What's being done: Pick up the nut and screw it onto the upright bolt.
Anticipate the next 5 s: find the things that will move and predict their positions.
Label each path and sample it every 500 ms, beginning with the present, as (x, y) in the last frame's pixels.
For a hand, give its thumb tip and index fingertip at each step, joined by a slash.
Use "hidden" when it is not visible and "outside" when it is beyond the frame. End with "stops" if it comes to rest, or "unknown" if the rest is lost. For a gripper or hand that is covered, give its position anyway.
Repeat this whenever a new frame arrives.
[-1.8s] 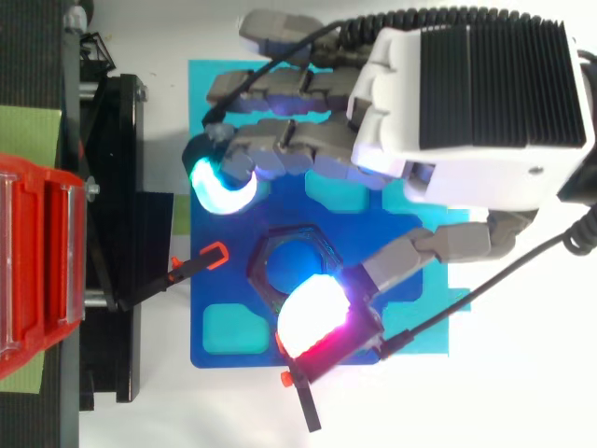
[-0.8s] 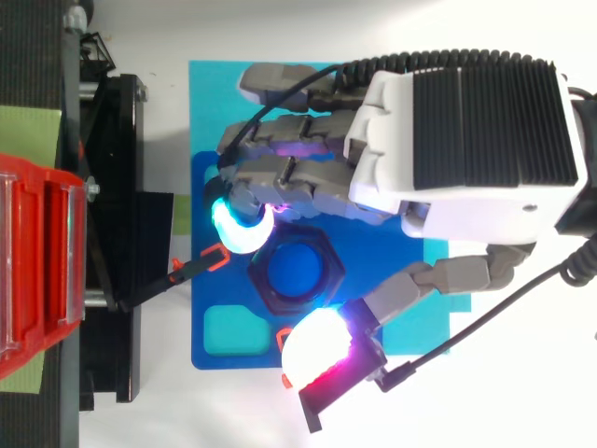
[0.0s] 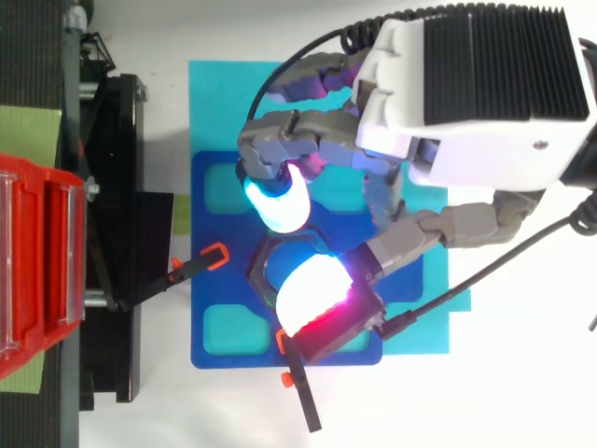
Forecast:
five-fingered robot hand: (300, 302)/(288, 216) (300, 278)/(313, 209) (308, 300)/(249, 202) (301, 347)/(219, 245) (294, 360)/(199, 264) (300, 351)/(208, 262) (307, 341)/(218, 253) (312, 331)/(225, 242) (315, 326)/(233, 237) (317, 321)/(240, 234) (322, 305)/(260, 222)

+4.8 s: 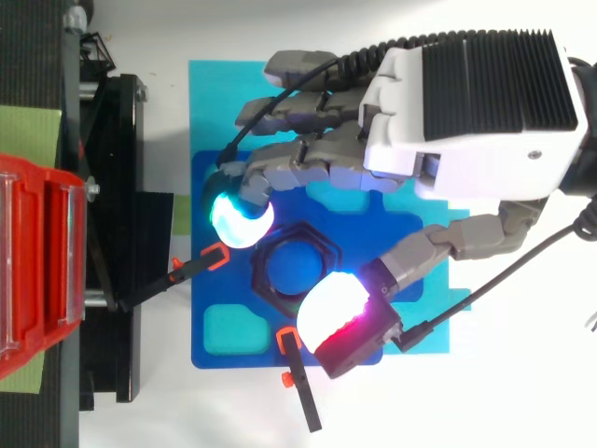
five-fingered robot hand: (319, 318)/(244, 232) (326, 286)/(284, 205) (336, 246)/(314, 186) (327, 238)/(235, 133) (321, 312)/(189, 202) (330, 353)/(201, 242) (328, 362)/(201, 252) (328, 369)/(219, 267) (327, 368)/(215, 268) (324, 371)/(211, 270) (321, 380)/(211, 278)

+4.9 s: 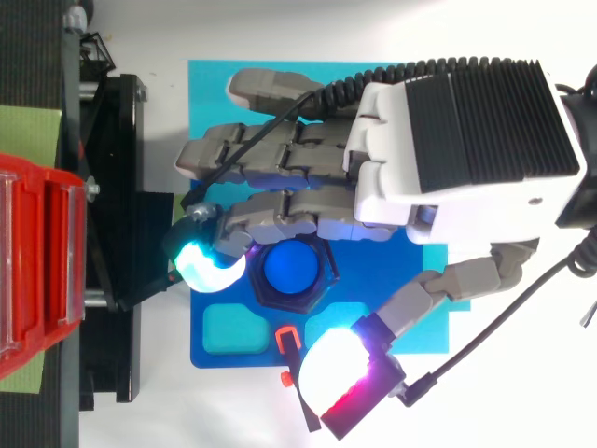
five-fingered robot hand: (321, 378)/(211, 276) (319, 385)/(212, 284) (318, 384)/(218, 282) (318, 369)/(228, 273) (317, 361)/(230, 266) (319, 317)/(271, 218) (320, 294)/(289, 205) (321, 270)/(308, 192) (317, 271)/(288, 184) (304, 323)/(228, 206) (300, 355)/(215, 235)

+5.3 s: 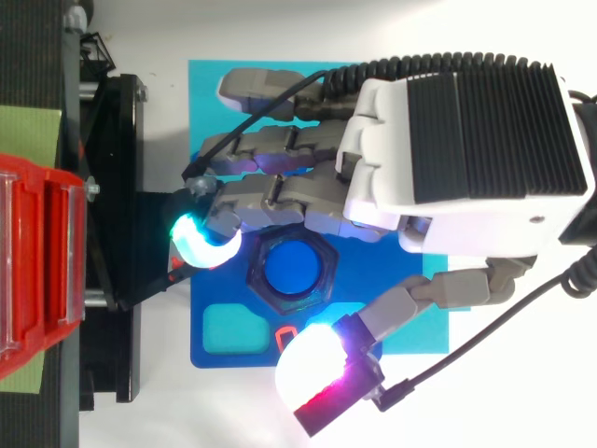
five-fingered robot hand: (298, 374)/(207, 252) (298, 375)/(199, 256) (298, 377)/(190, 259) (301, 375)/(189, 261) (308, 367)/(202, 259) (314, 355)/(217, 251) (317, 325)/(247, 234) (320, 285)/(292, 212) (328, 239)/(319, 185) (318, 247)/(227, 154) (315, 277)/(206, 179)

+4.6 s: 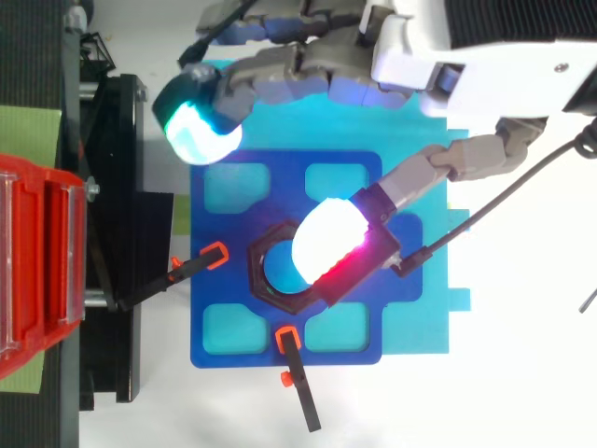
five-fingered robot hand: (315, 248)/(204, 148) (315, 285)/(206, 187) (314, 321)/(208, 225) (314, 351)/(212, 257) (316, 352)/(221, 261) (317, 347)/(229, 259) (320, 333)/(235, 246) (323, 302)/(259, 218) (322, 291)/(247, 199) (321, 280)/(234, 180) (318, 301)/(217, 198)

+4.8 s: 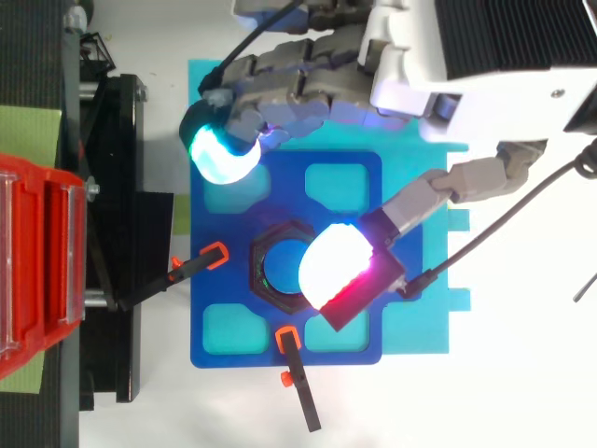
five-fingered robot hand: (321, 273)/(227, 168) (314, 342)/(202, 244) (314, 376)/(195, 286) (317, 369)/(201, 281) (321, 354)/(210, 268) (326, 343)/(226, 260) (326, 326)/(242, 244) (327, 303)/(275, 226) (328, 279)/(302, 206) (324, 285)/(252, 201) (318, 308)/(207, 213)

